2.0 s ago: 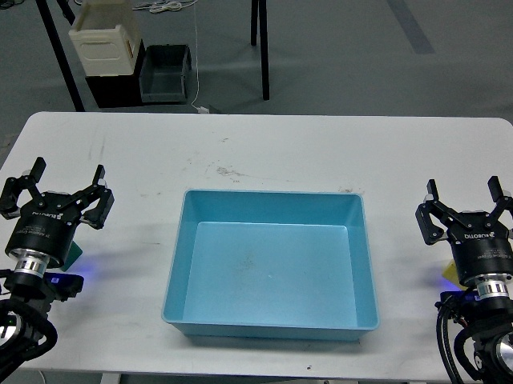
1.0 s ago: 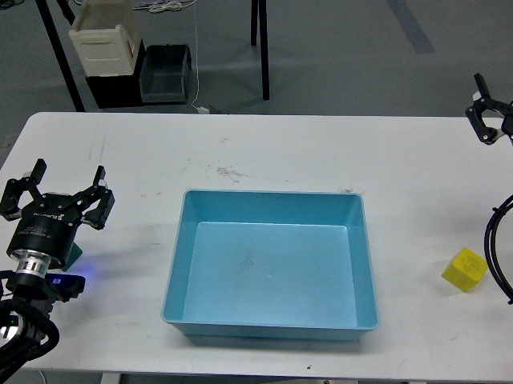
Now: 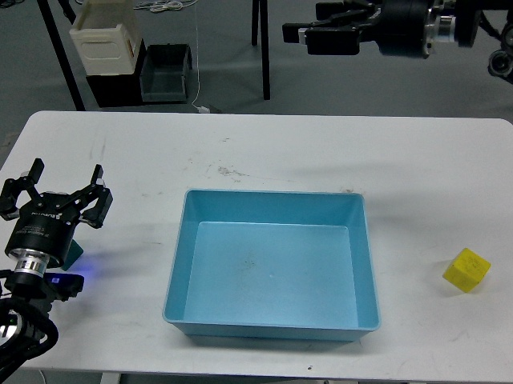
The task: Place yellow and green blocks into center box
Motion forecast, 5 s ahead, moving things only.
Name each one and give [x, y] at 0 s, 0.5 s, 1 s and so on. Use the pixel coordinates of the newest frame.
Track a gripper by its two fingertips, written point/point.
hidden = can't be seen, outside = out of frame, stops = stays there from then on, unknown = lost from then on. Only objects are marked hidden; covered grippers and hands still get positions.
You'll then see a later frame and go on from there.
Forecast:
yellow block: [466, 270] [466, 270] [466, 270] [466, 270] [466, 270] [466, 270] [463, 267] [455, 256] [389, 222] [309, 195] [248, 195]
left gripper: [39, 160]/[99, 166] [39, 161]/[99, 167] [42, 165]/[101, 170] [45, 167]/[103, 171] [45, 169]/[103, 173] [44, 170]/[102, 175] [43, 171]/[101, 175] [43, 172]/[101, 176] [35, 167]/[94, 171] [25, 161]/[85, 164] [17, 157]/[78, 158]
right gripper: [285, 33]/[317, 11] [386, 94]/[418, 60] [459, 222]/[489, 187] [462, 263]/[488, 231] [461, 279]/[487, 248] [455, 281]/[480, 251] [447, 278]/[470, 251] [444, 267]/[466, 245] [380, 236]/[399, 212] [305, 211]/[318, 185] [248, 212]/[256, 185]

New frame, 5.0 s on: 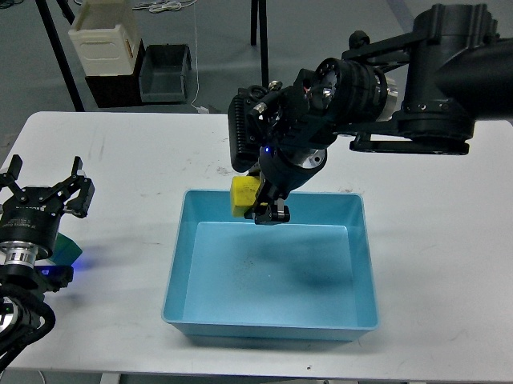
yellow block: [248, 197] [260, 221] [273, 246] [277, 254] stops
left gripper: [17, 157]/[78, 158] [14, 155]/[75, 157] [11, 153]/[73, 156] [0, 136]/[40, 138] outside outside outside [57, 170]/[91, 192] [59, 204]/[92, 231] [54, 220]/[85, 247] [56, 237]/[85, 262]
right gripper: [248, 214]/[256, 186] [258, 237]/[262, 210] [268, 259]/[269, 233] [202, 185]/[214, 141] [102, 60]/[137, 37] [120, 13]/[154, 0] [227, 26]/[250, 0] [334, 39]/[345, 0] [376, 78]/[387, 32] [397, 87]/[408, 43] [408, 97]/[419, 54]

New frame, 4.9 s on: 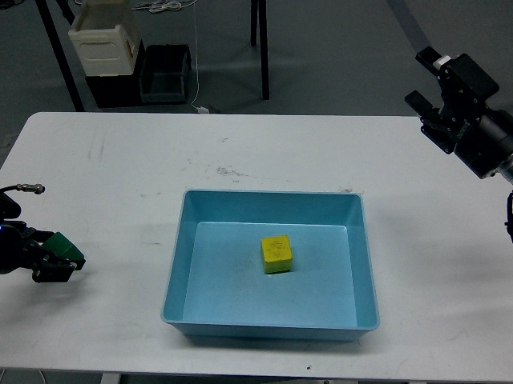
green block: [62, 251] [65, 255] [65, 255] [63, 165] [161, 161] [224, 208] [218, 248] [216, 254] stops
left gripper: [54, 237]/[83, 262] [65, 240]/[90, 261] [65, 236]/[86, 255] [57, 144]/[81, 161] [163, 135]/[183, 163] [232, 185]/[247, 213] [233, 208]/[249, 239] [254, 141]/[281, 164] [216, 0]/[221, 34] [122, 4]/[164, 40] [41, 31]/[113, 62]
right gripper: [408, 97]/[419, 54] [408, 98]/[419, 54] [409, 96]/[420, 53] [410, 102]/[421, 59] [438, 84]/[449, 41] [493, 90]/[490, 54] [502, 82]/[497, 47] [472, 14]/[492, 7] [341, 1]/[393, 0] [337, 19]/[399, 0] [356, 51]/[424, 20]

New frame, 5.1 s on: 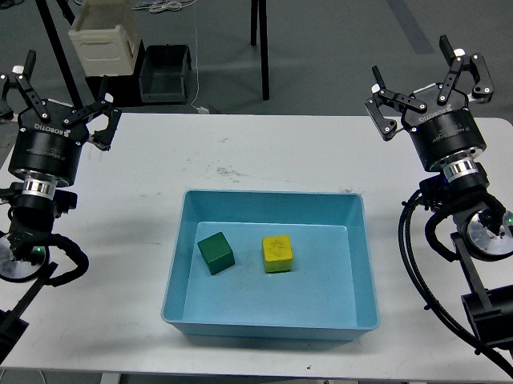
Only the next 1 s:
left gripper: [32, 52]/[106, 78] [54, 138]/[120, 144] [70, 164]/[132, 171]
right gripper: [374, 68]/[443, 38] [426, 138]/[493, 122] [436, 162]/[501, 150]

